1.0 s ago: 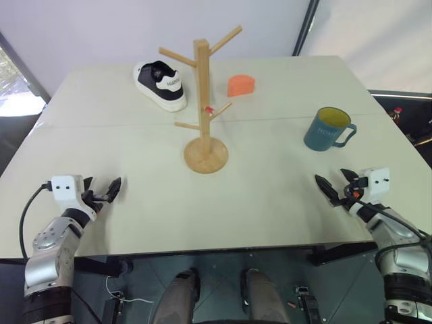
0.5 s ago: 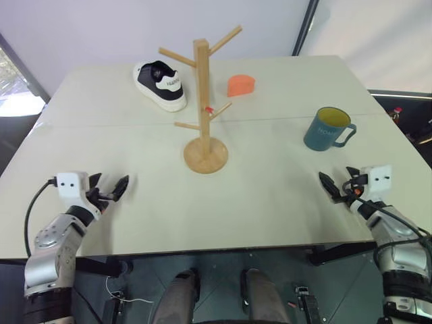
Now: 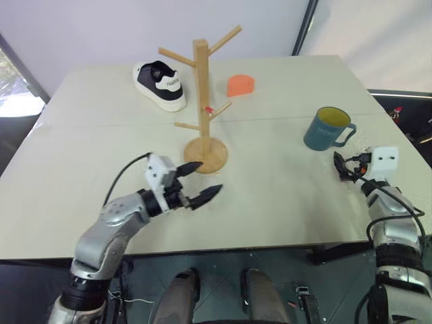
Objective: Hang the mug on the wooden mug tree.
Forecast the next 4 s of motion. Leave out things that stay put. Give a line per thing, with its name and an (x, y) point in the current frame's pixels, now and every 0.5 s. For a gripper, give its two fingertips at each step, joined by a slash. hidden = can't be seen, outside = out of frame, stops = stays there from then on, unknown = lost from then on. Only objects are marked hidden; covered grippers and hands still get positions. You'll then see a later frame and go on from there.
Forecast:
teal mug with yellow interior: (328, 129) (328, 129) (326, 128) (324, 130) (274, 136) (217, 139) (197, 132) (197, 134) (215, 134)
left gripper: (203, 163)/(223, 184) (216, 161)/(236, 186) (227, 160)/(246, 187) (226, 159)/(245, 186) (173, 150)/(194, 170) (158, 148)/(178, 170) (160, 143)/(178, 169) (157, 134)/(175, 161) (153, 130)/(173, 155)
right gripper: (335, 151)/(364, 153) (335, 145)/(360, 144) (334, 140)/(352, 136) (339, 136)/(346, 133) (291, 127)/(294, 123) (239, 124)/(241, 119) (218, 117)/(221, 113) (217, 118)/(221, 113) (232, 117)/(250, 93)

